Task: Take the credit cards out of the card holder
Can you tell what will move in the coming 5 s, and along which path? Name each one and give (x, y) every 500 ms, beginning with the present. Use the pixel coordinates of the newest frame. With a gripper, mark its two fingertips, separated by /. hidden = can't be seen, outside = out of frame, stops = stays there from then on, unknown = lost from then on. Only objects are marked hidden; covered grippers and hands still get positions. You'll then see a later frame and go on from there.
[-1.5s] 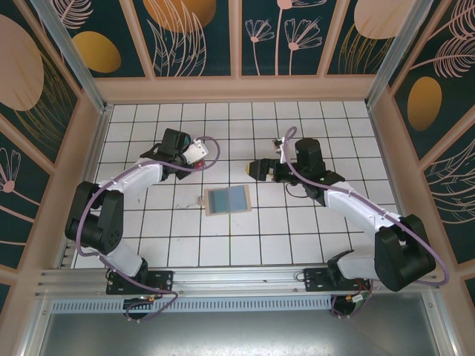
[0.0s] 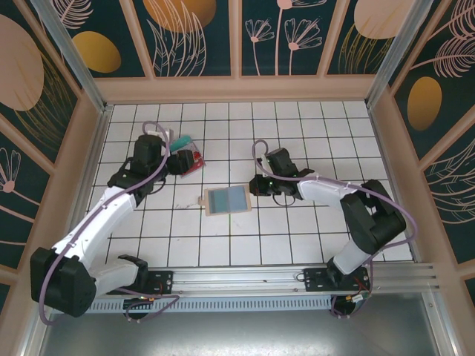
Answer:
robot's left gripper: (172, 156)/(189, 154) (197, 192)/(209, 187) (206, 204)/(218, 198) (209, 204)/(221, 198) (207, 204)/(220, 198) (214, 203)/(226, 198) (223, 200)/(235, 196) (238, 193)/(249, 189) (228, 181)/(240, 177) (205, 195)/(209, 194) (205, 201)/(207, 200)
robot's right gripper: (250, 188)/(251, 188) (252, 199)/(252, 199) (251, 200)/(251, 200) (250, 200)/(250, 200) (250, 200)/(250, 200) (249, 200)/(250, 200) (249, 200)/(249, 200) (249, 200)/(249, 200) (249, 199)/(249, 199) (246, 191)/(246, 191) (227, 189)/(228, 190)

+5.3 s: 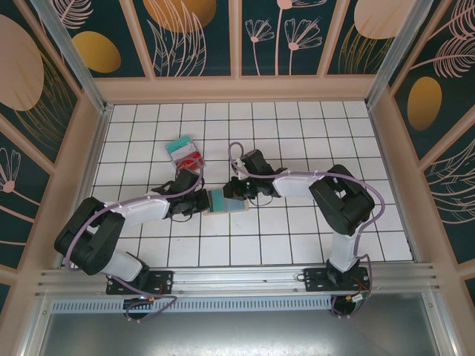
teal card with black stripe: (217, 201) (217, 201) (217, 201) (218, 201) (218, 200) (219, 200) (219, 199) (220, 199) (223, 195) (233, 187) (242, 179)
robot's left gripper: (205, 203)/(207, 203) (207, 204)/(208, 204) (207, 204)/(208, 204) (207, 204)/(208, 204) (208, 204)/(208, 204) (208, 204)/(209, 203) (209, 203)/(210, 203) (209, 203)/(210, 203) (209, 203)/(209, 203) (209, 203)/(209, 203) (210, 189)/(219, 185)
robot's right gripper: (223, 195)/(225, 195) (223, 199)/(224, 199) (223, 200)/(226, 200) (222, 200)/(224, 200) (224, 200)/(224, 200) (227, 196)/(227, 196) (225, 197)/(228, 198) (225, 198)/(225, 198) (231, 197)/(231, 197) (243, 195)/(243, 195) (248, 178)/(248, 178)

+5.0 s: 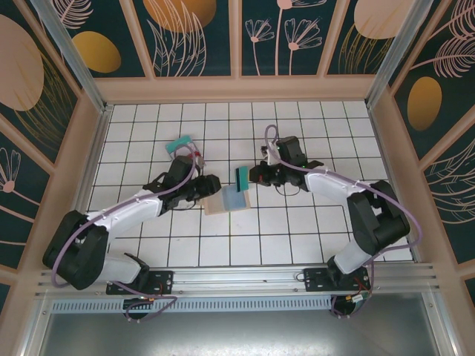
teal card with black stripe: (242, 179) (236, 166) (235, 164) (236, 164) (223, 152) hidden hidden hidden hidden hidden hidden
robot's left gripper: (210, 188)/(219, 184) (220, 166)/(224, 162) (227, 163)/(229, 161) (228, 161)/(228, 161) (210, 147)/(210, 147) (192, 136)/(192, 136) (183, 137)/(184, 138) (183, 144)/(183, 144) (181, 143)/(182, 145) (177, 137)/(183, 145) (163, 110)/(187, 120)
robot's right gripper: (248, 178)/(248, 178) (244, 166)/(244, 166) (243, 164)/(243, 164) (243, 162)/(245, 164) (244, 161)/(253, 166) (247, 166)/(257, 169) (247, 166)/(258, 169) (252, 164)/(261, 168) (252, 165)/(262, 170) (252, 165)/(262, 171) (266, 153)/(279, 159)

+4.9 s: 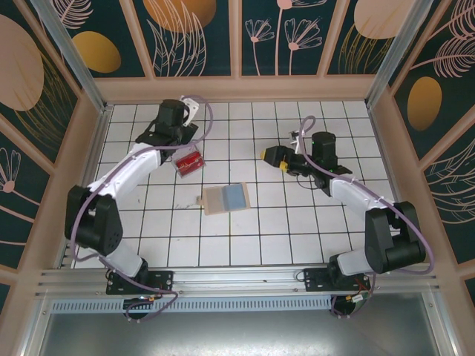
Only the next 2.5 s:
robot's left gripper: (169, 114)/(187, 125) (136, 144)/(165, 138) (111, 188)/(137, 175) (108, 179)/(131, 165) (120, 169)/(146, 162) (124, 164)/(150, 159)
robot's right gripper: (261, 155)/(273, 161) (291, 142)/(312, 149) (318, 157)/(345, 163) (328, 158)/(352, 166) (322, 162)/(346, 167) (322, 159)/(346, 163)

